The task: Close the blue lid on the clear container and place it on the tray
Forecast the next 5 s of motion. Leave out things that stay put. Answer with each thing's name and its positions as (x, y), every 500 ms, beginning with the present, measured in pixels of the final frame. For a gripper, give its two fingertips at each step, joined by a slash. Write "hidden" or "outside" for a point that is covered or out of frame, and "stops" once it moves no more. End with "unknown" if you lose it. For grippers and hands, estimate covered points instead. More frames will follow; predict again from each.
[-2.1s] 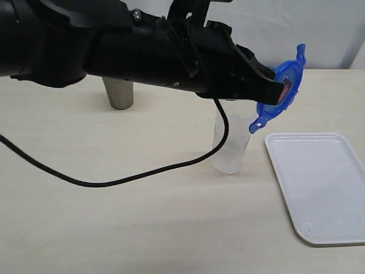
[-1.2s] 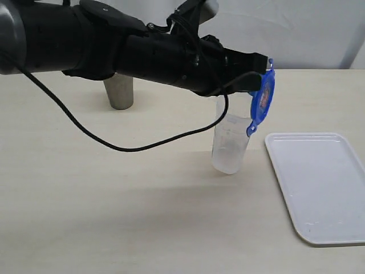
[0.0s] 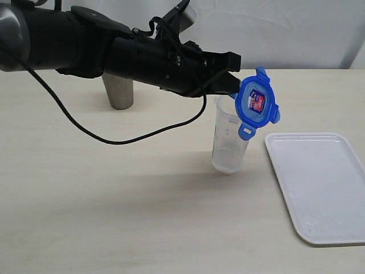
blue lid: (255, 102) (252, 102) (246, 102) (258, 92) (258, 94) (267, 97) (250, 113) (275, 91) (281, 88) (269, 102) (260, 107)
left gripper: (238, 89)/(237, 86) (236, 88)/(234, 84) (231, 87)/(230, 84) (248, 78)/(247, 75) (250, 80)/(249, 77) (258, 81)/(258, 77) (242, 99)/(244, 96) (261, 73)/(263, 69) (269, 70)/(271, 66) (260, 85)/(262, 81) (249, 88)/(251, 85)

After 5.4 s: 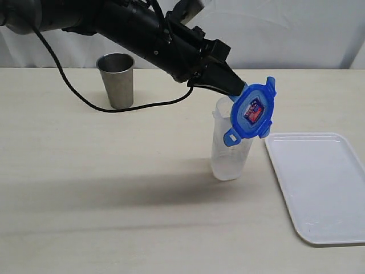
blue lid: (253, 111) (249, 111) (246, 112) (245, 113) (244, 114) (247, 108) (241, 95) (236, 99) (237, 101) stops
left gripper: (241, 91)/(242, 88) (235, 92)/(236, 88) (230, 92)/(231, 89) (227, 93)/(228, 90) (224, 95)/(225, 91) (229, 88)/(231, 84) (219, 76)/(221, 73) (212, 81)/(214, 78) (212, 84)/(214, 81) (214, 87)/(216, 83) (215, 86)/(217, 82)

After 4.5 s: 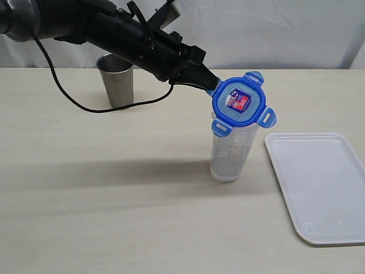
left gripper: (214, 87)/(216, 83) (215, 86)/(217, 82) (216, 88)/(219, 81) (211, 84)/(215, 76) (190, 61)/(194, 53) (173, 63)/(178, 52) (144, 56)/(151, 35) (109, 49)/(112, 42) (142, 68)/(147, 55) (175, 86)/(182, 68) (201, 102)/(211, 80)

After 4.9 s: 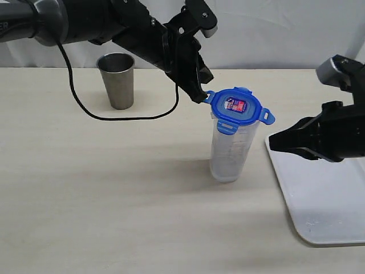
left gripper: (202, 100)/(210, 78) (200, 106)/(211, 87) (198, 110)/(210, 93) (197, 113)/(210, 98) (187, 110)/(199, 98) (175, 106)/(186, 95) (167, 104)/(179, 96) (164, 104)/(176, 96) (156, 98)/(171, 93) (165, 113)/(170, 100) (184, 142)/(172, 114)
right gripper: (270, 146)/(270, 140) (270, 139)/(269, 133) (273, 134)/(273, 128) (268, 136)/(267, 130) (273, 129)/(272, 123) (280, 120)/(279, 114) (250, 110)/(249, 102) (237, 106)/(234, 96) (236, 108)/(233, 97) (237, 105)/(234, 95) (240, 100)/(237, 90)

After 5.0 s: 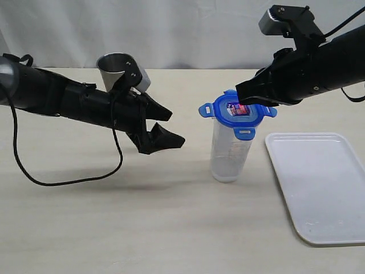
left gripper: (184, 142)/(172, 114) (202, 166)/(188, 128) (212, 172)/(199, 134) (213, 175)/(200, 138) (204, 151)/(190, 120) (167, 143)/(147, 112) (171, 118)/(152, 86) (175, 110)/(154, 78) (170, 126)/(152, 92) (162, 135)/(143, 101) (169, 124)/(146, 93)
right gripper: (240, 100)/(237, 90) (240, 100)/(237, 89) (240, 99)/(237, 88) outside (355, 49)/(355, 44) (354, 50)/(354, 45) (357, 49)/(358, 44) stops

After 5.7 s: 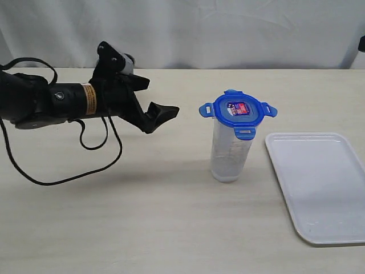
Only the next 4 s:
left gripper: (179, 110)/(149, 82) (189, 135)/(169, 100) (210, 156)/(195, 116) (238, 160)/(222, 119) (248, 163)/(231, 121) (252, 164)/(234, 122) (252, 164)/(234, 122) (254, 155)/(234, 115) (252, 153)/(236, 119)
right gripper: (359, 49)/(359, 45) (359, 49)/(359, 45) (359, 49)/(359, 45) (359, 49)/(359, 45) (359, 48)/(359, 43) (359, 44)/(360, 39) (358, 39)/(358, 34) stops

